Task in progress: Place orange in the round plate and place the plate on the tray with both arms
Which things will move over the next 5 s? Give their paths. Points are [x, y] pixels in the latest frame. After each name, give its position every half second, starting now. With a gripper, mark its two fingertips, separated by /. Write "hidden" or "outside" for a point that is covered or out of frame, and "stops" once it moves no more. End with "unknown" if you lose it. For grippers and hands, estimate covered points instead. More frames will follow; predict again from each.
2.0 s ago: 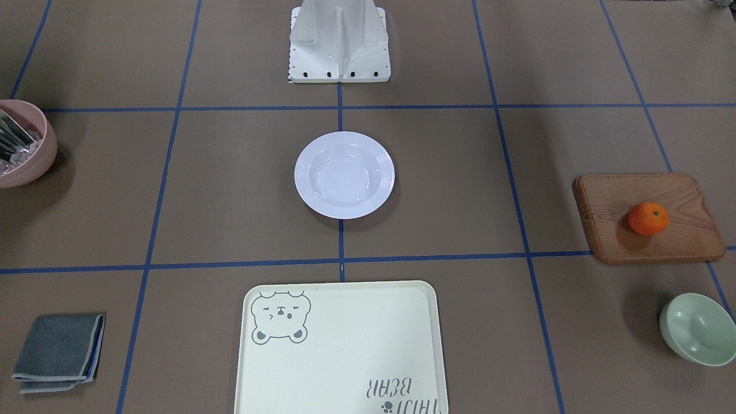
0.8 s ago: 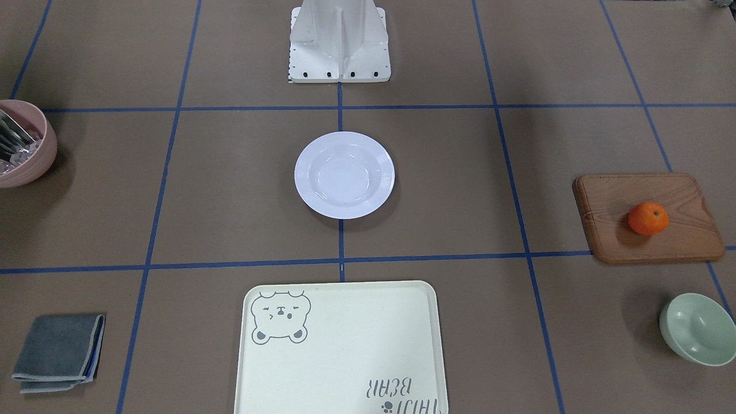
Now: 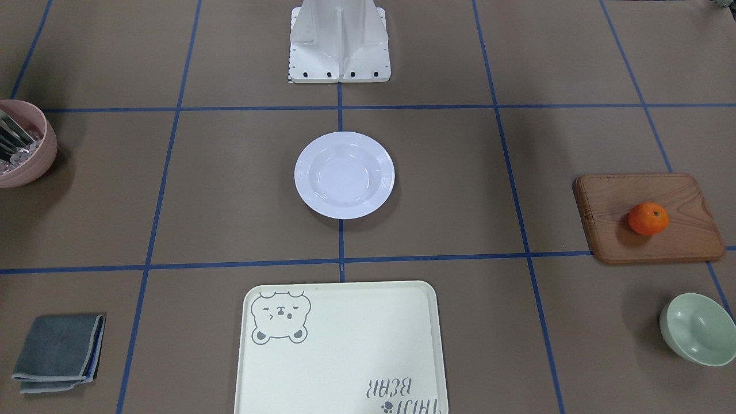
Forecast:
orange: [649, 219] [649, 219] [649, 219] [649, 219] [648, 219] [626, 220] [532, 219] [440, 204] [378, 183] [362, 176] [347, 169]
robot's left gripper: outside outside/[717, 179] [699, 207]/[657, 197] [677, 215]/[637, 205] [670, 224]/[632, 215] [653, 223]/[623, 214] [573, 226]/[542, 218] [447, 210]/[418, 205] [384, 181]/[354, 177] [375, 175]/[345, 171] [359, 170]/[330, 167]
robot's right gripper: outside outside outside outside outside outside outside outside outside outside [12, 189]/outside

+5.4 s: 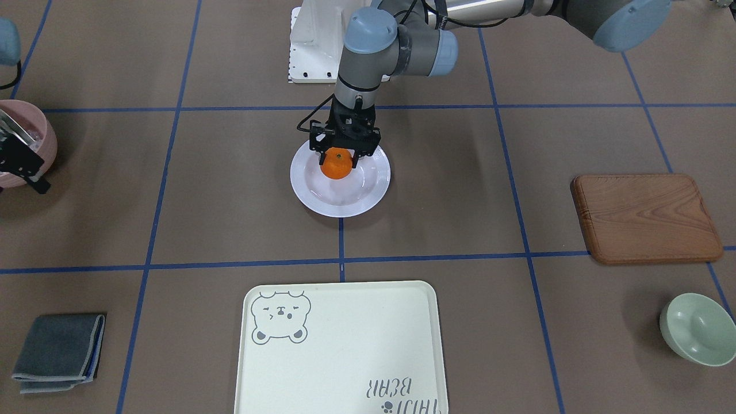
orange: [336, 163] [332, 175] [331, 176] [331, 176] [331, 176] [331, 176] [332, 176] [334, 177] [337, 178] [342, 182] [348, 187]
white round plate: [340, 173] [340, 173] [340, 173] [340, 173] [340, 173] [340, 173] [341, 173] [344, 174] [347, 176] [352, 179] [357, 182]
robot's left gripper: [351, 167]/[321, 164] [369, 170]/[328, 163] [546, 211]/[499, 195] outside outside outside outside stops
robot's right gripper: [77, 194]/[34, 197] [164, 191]/[125, 192] [233, 168]/[200, 167] [282, 146]/[256, 145] [309, 144]/[284, 140] [316, 147]/[293, 142] [318, 152]/[302, 149] [318, 155]/[306, 152] [320, 156]/[309, 154] [321, 156]/[313, 155] [321, 159]/[316, 158]

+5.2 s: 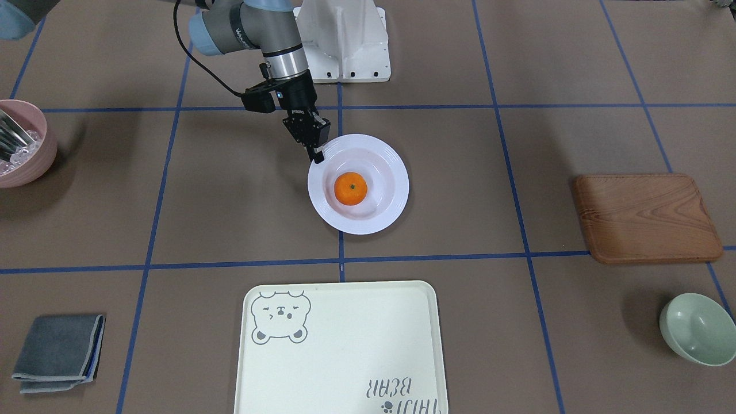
orange: [351, 189] [358, 202] [363, 213] [362, 224] [355, 264] [348, 305] [357, 341] [367, 376] [376, 368] [373, 346] [368, 336]
white round plate: [359, 184] [353, 189] [349, 194] [348, 205] [342, 244] [335, 282] [346, 317] [357, 352] [361, 360] stops
robot's right gripper: [320, 163]/[316, 163] [314, 171]/[313, 171] [307, 179]/[306, 178] [305, 181]/[304, 181] [285, 216]/[284, 215] [296, 288]/[295, 287] [314, 342]/[313, 340] [320, 343]/[319, 341] [321, 331]/[316, 324] [317, 317]/[290, 294] [233, 315]/[189, 294]

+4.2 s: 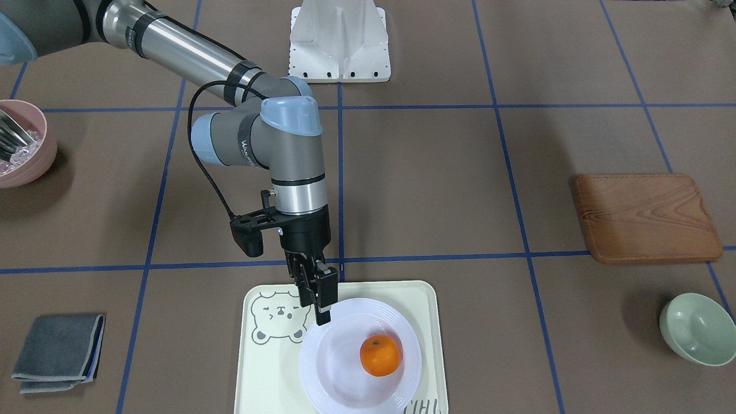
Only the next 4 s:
orange: [381, 355] [367, 338] [370, 337] [374, 338] stops
robot's right gripper: [322, 325]/[308, 309] [291, 315]/[256, 291] [163, 311]/[111, 296] outside outside outside outside outside outside

